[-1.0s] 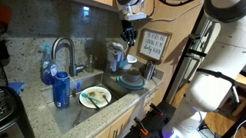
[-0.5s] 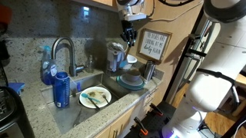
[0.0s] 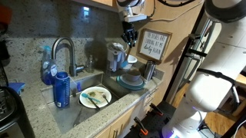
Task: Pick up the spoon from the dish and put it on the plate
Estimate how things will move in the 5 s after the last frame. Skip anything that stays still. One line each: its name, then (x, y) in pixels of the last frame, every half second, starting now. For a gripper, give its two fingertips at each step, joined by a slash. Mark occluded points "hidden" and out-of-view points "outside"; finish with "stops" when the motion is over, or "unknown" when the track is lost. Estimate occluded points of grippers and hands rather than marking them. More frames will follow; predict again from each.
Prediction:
blue spoon with wooden handle: (126, 58) (135, 61) (140, 62) (141, 62) (130, 59) (123, 59) (121, 60) (124, 61) (125, 65) (118, 65) (110, 71)
gripper: (134, 47)/(131, 48) (145, 57)/(142, 58) (149, 57)/(146, 59) (147, 56)/(144, 57) (138, 51)/(135, 52) (129, 48)/(126, 49) (129, 50)/(126, 50) (132, 49)/(129, 50) (135, 49)/(133, 49) (129, 52)/(127, 52) (121, 61)/(118, 60)

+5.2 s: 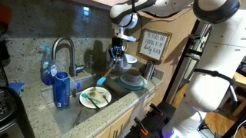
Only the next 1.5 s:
blue spoon with wooden handle: (107, 74) (110, 93) (112, 98) (112, 98)
gripper: (117, 64)/(115, 64) (116, 67)/(111, 67) (117, 65)/(109, 66) (118, 65)/(110, 65)

